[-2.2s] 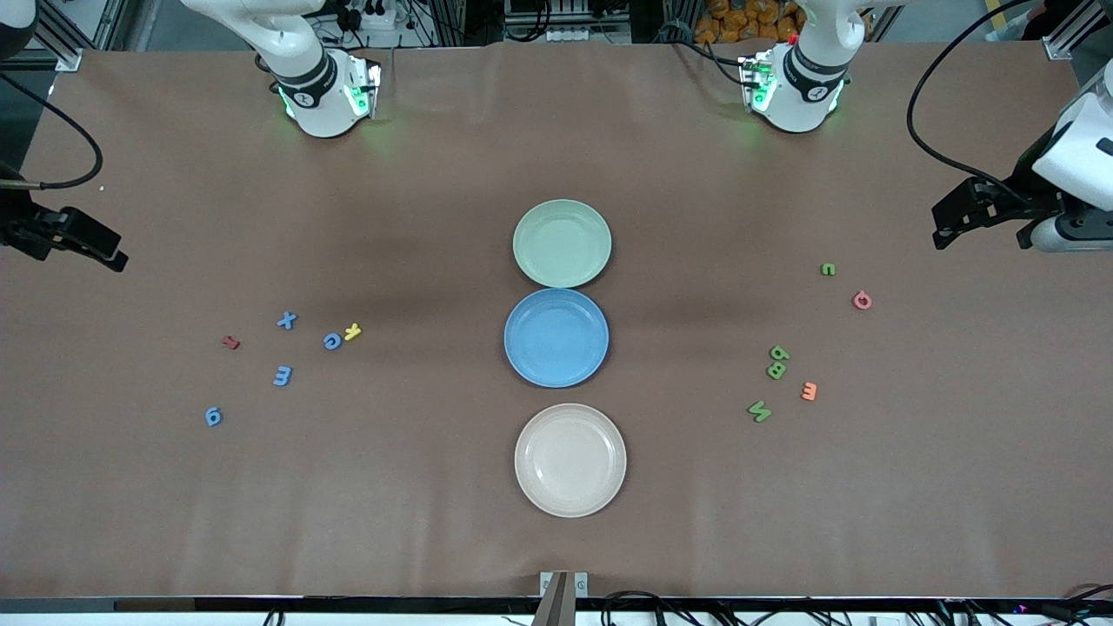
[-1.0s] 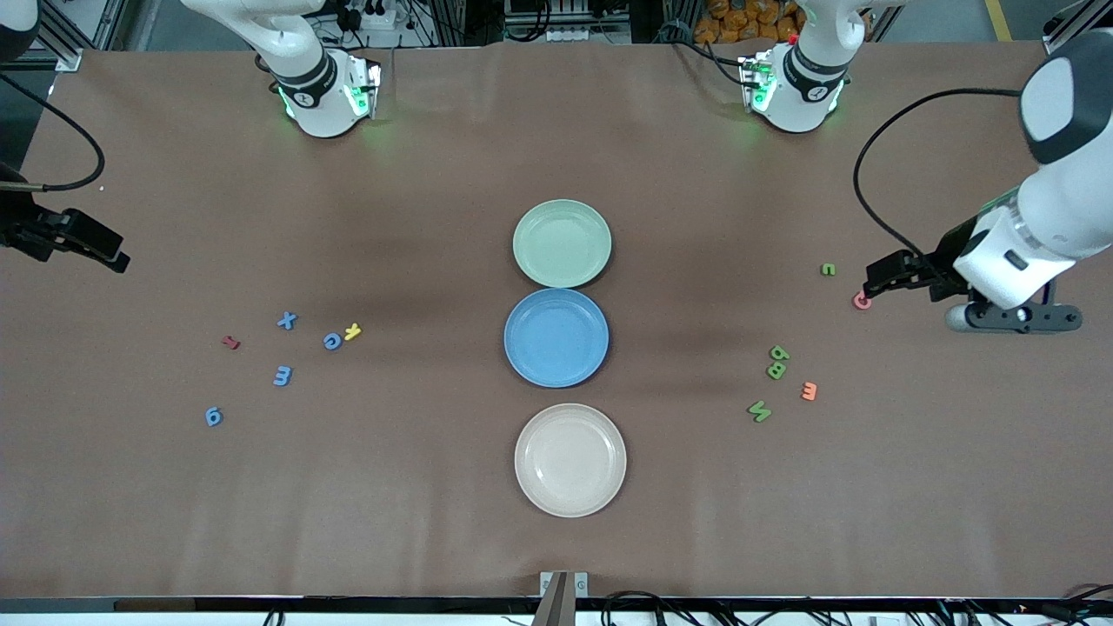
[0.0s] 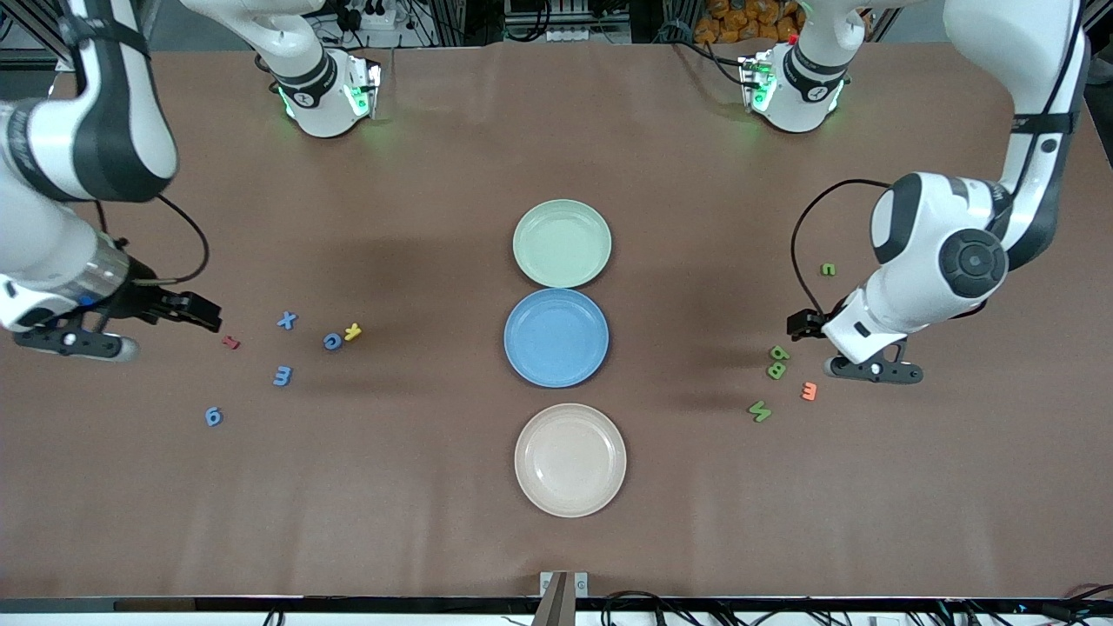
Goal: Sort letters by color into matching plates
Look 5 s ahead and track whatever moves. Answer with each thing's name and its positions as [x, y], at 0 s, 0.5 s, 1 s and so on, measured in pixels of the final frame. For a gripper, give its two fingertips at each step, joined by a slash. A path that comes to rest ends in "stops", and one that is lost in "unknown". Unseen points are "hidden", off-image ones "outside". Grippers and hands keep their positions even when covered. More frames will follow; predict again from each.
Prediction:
robot's left gripper: [797, 335]/[849, 340] [782, 344]/[831, 352] [766, 341]/[813, 351] [765, 337]/[811, 350] [758, 335]/[802, 352] [764, 338]/[806, 358] [768, 341]/[806, 360] [763, 340]/[799, 359] [765, 342]/[798, 359] [771, 350]/[793, 361] [772, 351]/[790, 360]
robot's right gripper: [159, 319]/[215, 326] [217, 315]/[257, 328] [242, 309]/[276, 328] [257, 316]/[289, 336] [264, 311]/[294, 331] [274, 311]/[296, 325] [280, 314]/[294, 323] [284, 316]/[293, 322] [284, 318]/[295, 322] [309, 330]/[322, 331] [377, 329]/[391, 327]

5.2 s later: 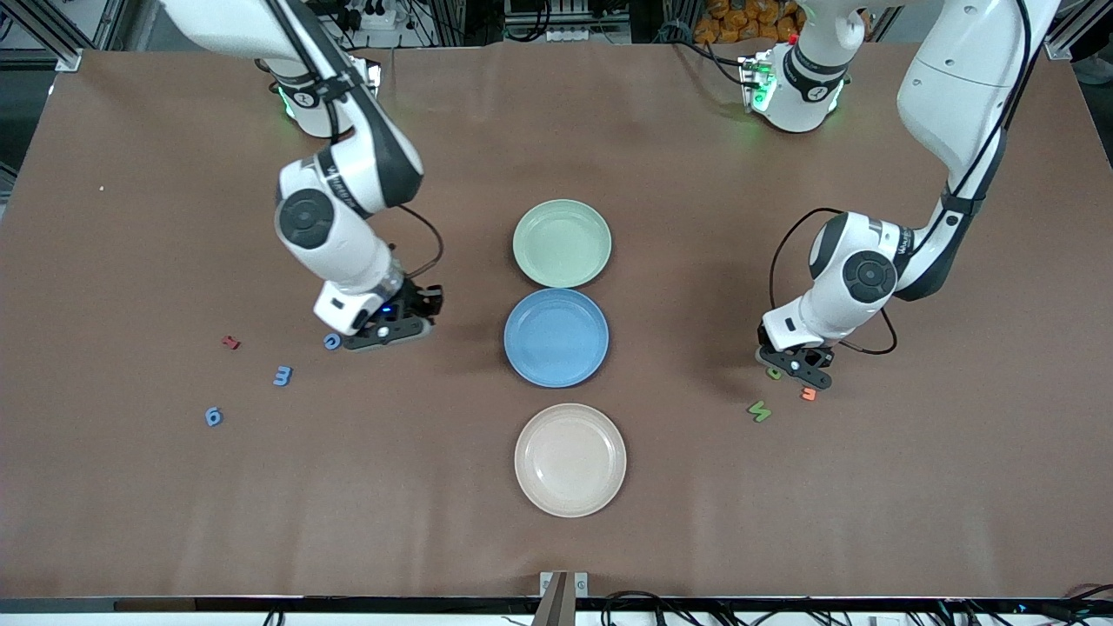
robot's left gripper: [772, 352]/[789, 360] [767, 353]/[784, 361] [749, 355]/[766, 363] [708, 358]/[727, 365] [665, 327]/[684, 330] [617, 279]/[636, 277] [574, 240]/[591, 236] [555, 242]/[588, 233] [601, 301]/[646, 297] [675, 334]/[722, 342] [732, 349]/[778, 364]
robot's right gripper: [415, 324]/[430, 320] [497, 332]/[511, 327] [528, 338]/[544, 332] [508, 345]/[552, 331] [394, 375]/[442, 364] [280, 399]/[329, 392] [225, 389]/[271, 386] [235, 379]/[279, 384] [252, 369]/[292, 377] [270, 373]/[287, 376] [274, 375]/[286, 377]

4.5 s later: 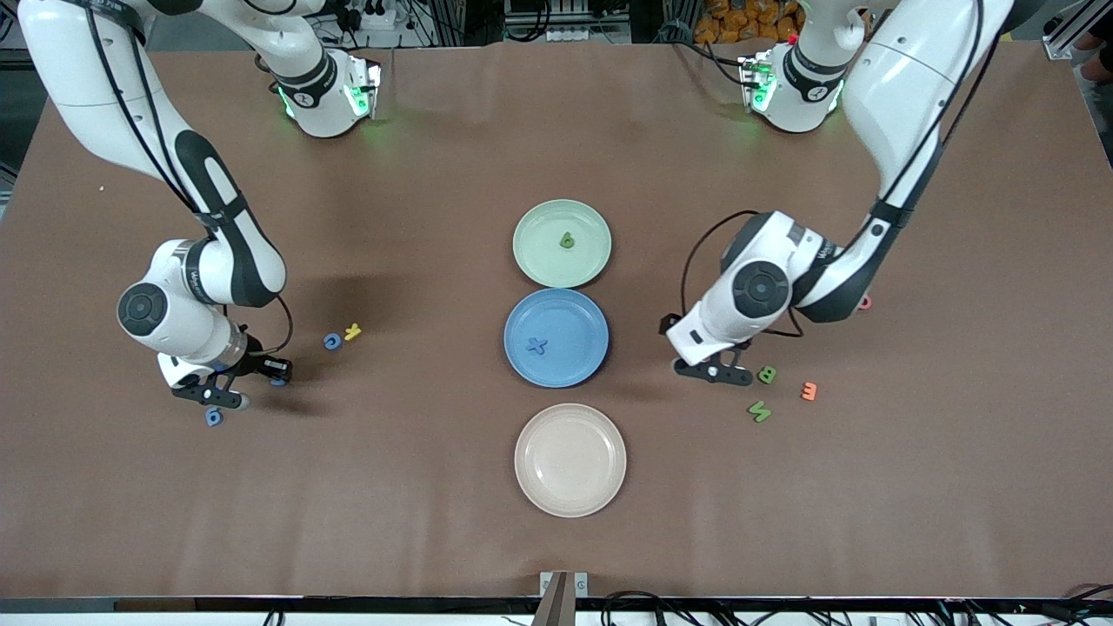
blue letter E: [282, 376] [282, 376] [290, 379] [348, 379] hidden hidden hidden hidden hidden hidden [532, 339]
robot's left gripper: [673, 333]/[719, 341] [731, 349]/[777, 363] [738, 355]/[781, 374] [746, 358]/[785, 376] [753, 362]/[781, 375] [763, 370]/[776, 376] [757, 371]/[770, 376] [724, 346]/[738, 350] [665, 312]/[679, 313] [603, 265]/[616, 263] [561, 225]/[574, 222]
robot's right gripper: [270, 372]/[287, 376] [274, 375]/[286, 377] [284, 376]/[296, 378] [363, 379]/[377, 378] [448, 360]/[461, 356] [504, 355]/[517, 349] [524, 345]/[537, 339] [523, 344]/[551, 331] [453, 373]/[498, 360] [345, 394]/[394, 390] [291, 380]/[330, 405]

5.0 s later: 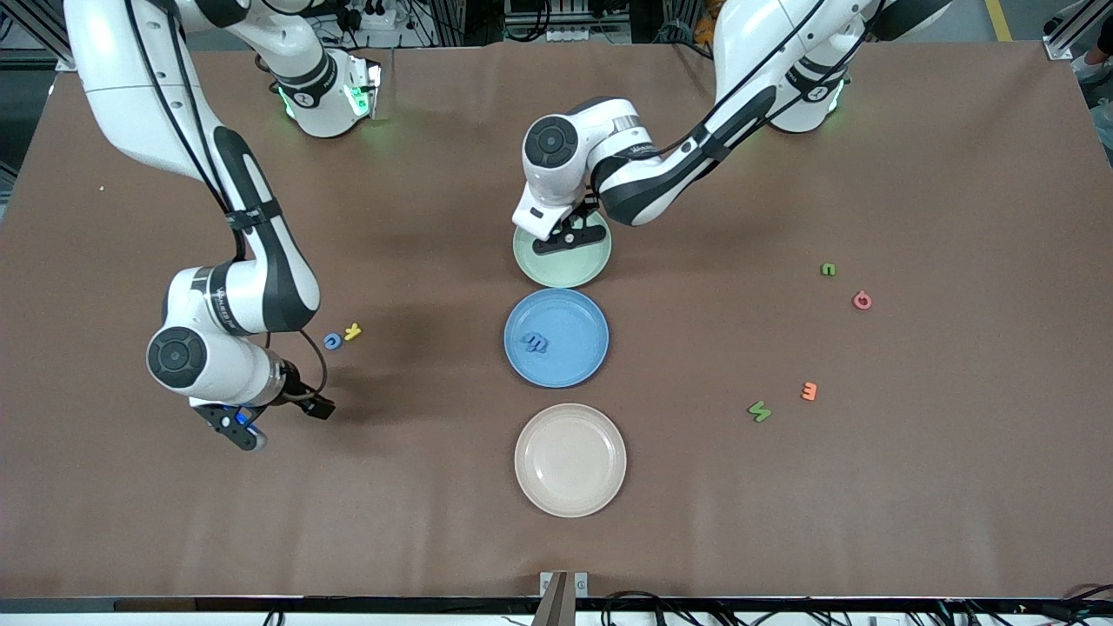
robot's left gripper: [559, 223]/[572, 220] [541, 220]/[564, 215] [577, 288]/[623, 279] [655, 337]/[705, 339] [702, 363]/[751, 380] [736, 377]/[779, 406] [753, 386]/[788, 422] [751, 387]/[783, 420] [754, 389]/[782, 419] [752, 392]/[777, 417] [751, 399]/[765, 413]
robot's right gripper: [291, 378]/[327, 405] [305, 360]/[319, 403] [303, 340]/[316, 382] [313, 333]/[327, 372] [321, 328]/[335, 364] [330, 339]/[337, 353] [327, 337]/[337, 348] [297, 336]/[313, 339] [350, 345]/[368, 342] [443, 343]/[459, 336] [501, 338]/[516, 328]

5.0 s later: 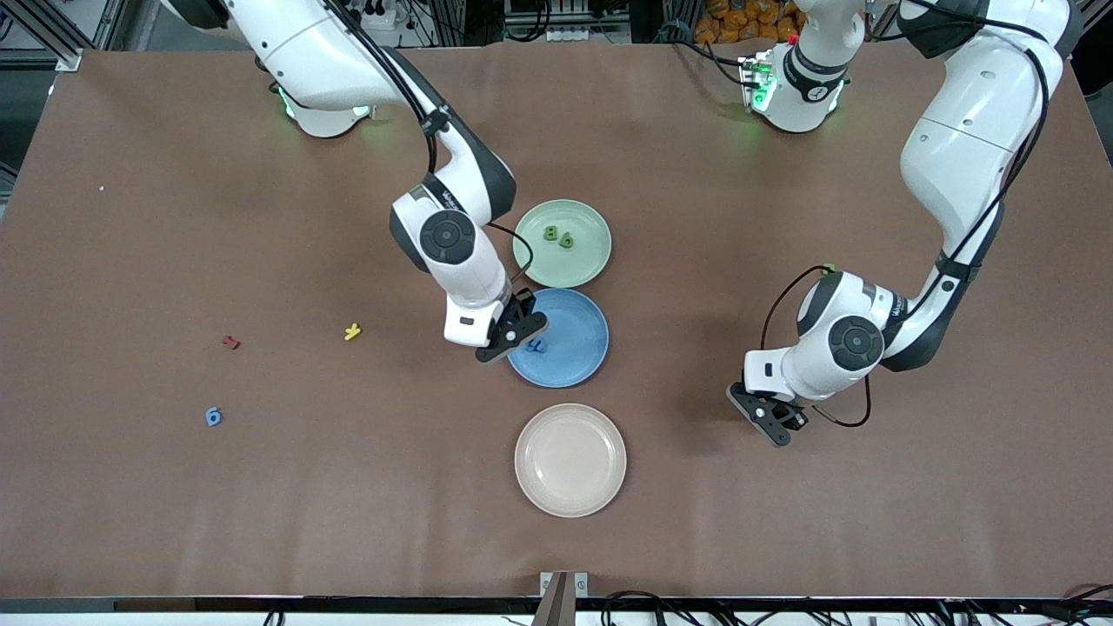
robot's left gripper: [752, 399]/[764, 412] [754, 404]/[766, 416] [741, 392]/[754, 403] [692, 355]/[708, 362] [620, 308]/[636, 311] [578, 272]/[594, 271] [555, 244]/[570, 242] [556, 244]/[573, 242] [547, 256]/[591, 249] [617, 262]/[667, 256] [680, 280]/[734, 272]
robot's right gripper: [504, 337]/[518, 328] [523, 336]/[537, 326] [519, 337]/[561, 316] [453, 381]/[497, 361] [318, 433]/[366, 410] [223, 441]/[270, 413] [188, 422]/[232, 395] [198, 419]/[240, 397] [197, 416]/[239, 397] [199, 418]/[240, 400] [208, 418]/[230, 408]

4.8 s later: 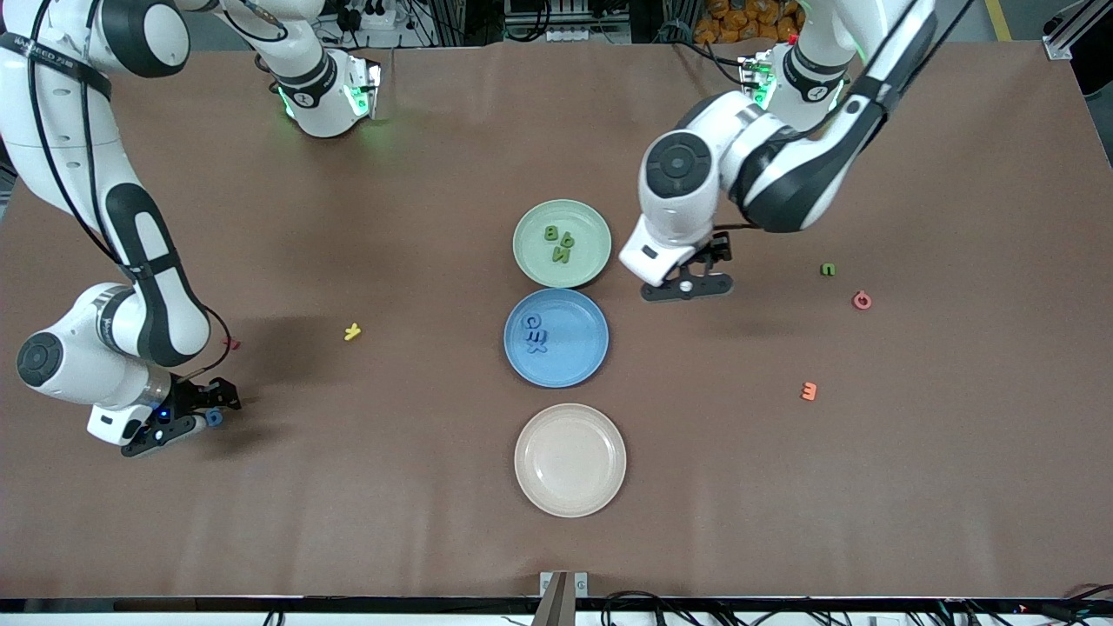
blue lowercase letter g: [212, 416] [214, 416] [216, 417] [243, 420] [320, 415] [420, 388] [503, 354] [545, 340] [556, 336] stops
robot's left gripper: [654, 269]/[706, 263] [699, 284]/[753, 276] [735, 293]/[791, 291] [773, 302]/[826, 302] [800, 296]/[851, 298] [809, 279]/[858, 280] [822, 269]/[866, 270] [818, 267]/[854, 268] [816, 263]/[848, 264] stops
robot's right gripper: [204, 419]/[236, 405] [209, 417]/[225, 410] [210, 418]/[222, 412] [231, 422]/[243, 418] [314, 416]/[327, 415] [417, 387]/[430, 388] [509, 342]/[522, 344] [551, 328]/[573, 330] [506, 353]/[553, 352] [371, 402]/[418, 397] [218, 425]/[267, 419]

